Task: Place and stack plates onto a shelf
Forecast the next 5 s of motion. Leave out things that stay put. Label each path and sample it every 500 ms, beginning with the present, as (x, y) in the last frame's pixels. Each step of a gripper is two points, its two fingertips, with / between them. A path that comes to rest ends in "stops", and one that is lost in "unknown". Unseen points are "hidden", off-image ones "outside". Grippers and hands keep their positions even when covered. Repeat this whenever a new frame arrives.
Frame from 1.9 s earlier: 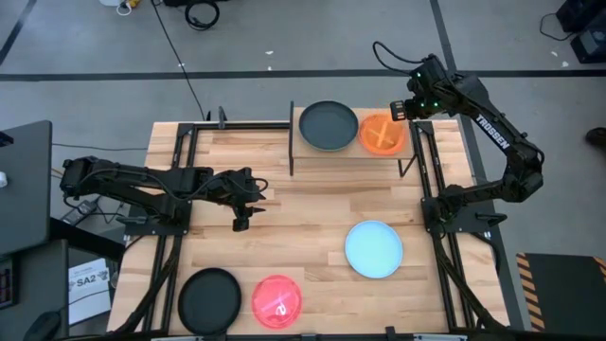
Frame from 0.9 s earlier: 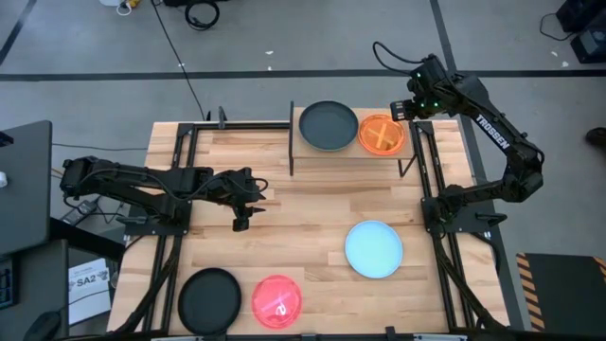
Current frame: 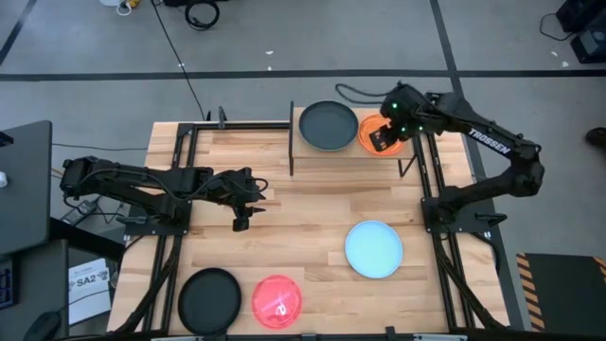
black plate: (209, 301) (209, 301) (209, 301) (209, 301) (209, 301) (209, 301) (209, 302) (208, 304) (207, 305) (203, 300) (223, 280)
robot's left gripper: (266, 199)/(266, 209) (266, 199)/(266, 209) (262, 208)/(261, 218) (255, 235)/(253, 245) (239, 264)/(234, 275) (227, 262)/(223, 273) (227, 263)/(223, 274) (218, 272)/(216, 278) (216, 275)/(216, 277) (208, 271)/(208, 272) (216, 256)/(216, 257)
robot's right gripper: (379, 138)/(386, 134) (362, 155)/(367, 150) (348, 163)/(352, 156) (332, 187)/(335, 180) (312, 210)/(315, 203) (307, 213)/(310, 206) (307, 213)/(310, 206) (307, 213)/(310, 206) (307, 213)/(310, 206) (306, 213)/(308, 206) (294, 212)/(297, 204)

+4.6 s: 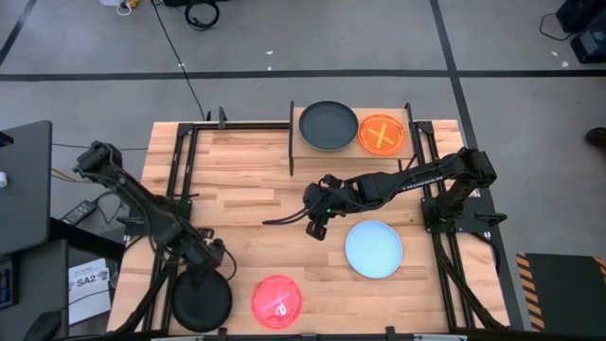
black plate: (202, 299) (228, 276) (243, 247) (257, 219) (272, 190) (275, 194) stops
robot's left gripper: (206, 269)/(206, 271) (221, 248)/(221, 249) (233, 206)/(234, 206) (238, 182)/(238, 183) (248, 177)/(249, 178) (252, 180)/(253, 181) stops
robot's right gripper: (305, 213)/(308, 206) (291, 211)/(294, 204) (282, 200)/(285, 193) (282, 186)/(287, 180) (282, 181)/(286, 174) (282, 179)/(285, 173) (281, 177)/(284, 170) (282, 171)/(285, 164) (284, 171)/(287, 164) (279, 175)/(282, 168) (283, 176)/(285, 170)

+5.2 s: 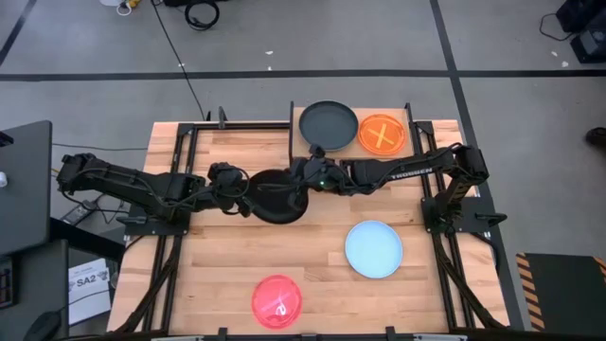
black plate: (277, 196) (277, 197) (279, 197) (290, 176) (298, 150) (324, 109) (329, 114) (328, 117) (327, 118) stops
robot's left gripper: (252, 181)/(253, 182) (253, 180)/(255, 183) (252, 178)/(258, 184) (257, 176)/(263, 183) (261, 179)/(266, 186) (261, 179)/(266, 186) (261, 179)/(266, 186) (261, 179)/(266, 186) (261, 179)/(266, 186) (261, 179)/(266, 186) (264, 189)/(268, 198)
robot's right gripper: (284, 174)/(285, 172) (284, 171)/(285, 170) (286, 169)/(287, 168) (302, 147)/(303, 146) (315, 124)/(316, 123) (346, 88)/(347, 87) (349, 92)/(349, 92) (345, 97)/(346, 97) (345, 97)/(347, 97) (343, 98)/(349, 96) (335, 110)/(342, 106)

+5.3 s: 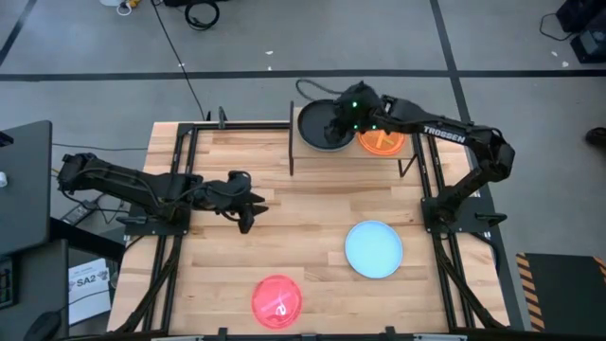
pink translucent plate: (276, 301) (276, 301) (276, 301) (276, 301) (276, 301) (276, 301) (277, 302) (292, 264) (304, 226) (315, 189) (319, 181)
robot's left gripper: (265, 200)/(269, 208) (265, 232)/(269, 240) (258, 258)/(262, 266) (265, 270)/(269, 278) (264, 277)/(267, 284) (264, 282)/(265, 286) (266, 283)/(266, 283) (280, 253)/(280, 253) (288, 201)/(288, 201) (296, 172)/(296, 172) (299, 169)/(299, 169)
robot's right gripper: (324, 128)/(331, 122) (314, 173)/(318, 163) (316, 217)/(318, 205) (319, 234)/(319, 222) (319, 239)/(319, 226) (319, 239)/(319, 226) (319, 239)/(319, 226) (314, 222)/(315, 209) (310, 188)/(312, 176) (310, 171)/(314, 161) (314, 168)/(318, 157)

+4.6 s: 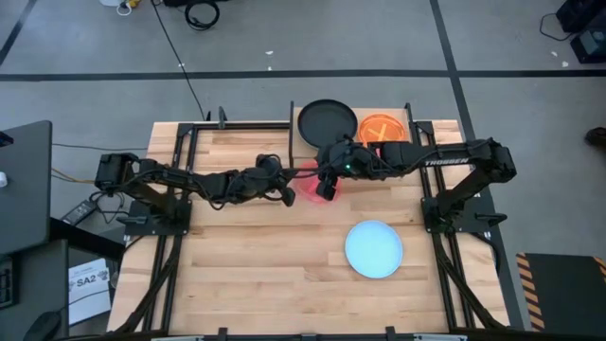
pink translucent plate: (317, 181) (319, 181) (322, 182) (321, 182) (321, 182) (324, 176) (336, 163) (362, 143) (384, 127) (388, 126) (392, 126)
robot's right gripper: (311, 170)/(315, 159) (314, 166)/(319, 155) (318, 166)/(321, 157) (319, 163)/(320, 161) (319, 162)/(320, 162) (320, 161)/(320, 161) (334, 144)/(334, 143) (370, 120)/(370, 119) (397, 108)/(397, 108) (411, 106)/(411, 106) (409, 111)/(410, 111)

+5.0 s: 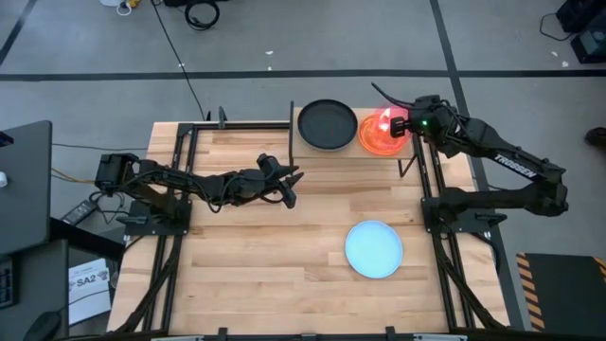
pink translucent plate: (392, 126) (391, 122) (389, 124) (387, 126) (386, 128) (384, 131) stops
robot's right gripper: (409, 111)/(410, 111) (405, 111)/(405, 111) (400, 114)/(401, 114) (400, 114)/(402, 113) (397, 114)/(405, 113) (397, 113)/(409, 112) (389, 118)/(402, 117) (373, 136)/(383, 133) (361, 169)/(368, 162) (352, 199)/(357, 188) (353, 223)/(355, 211)

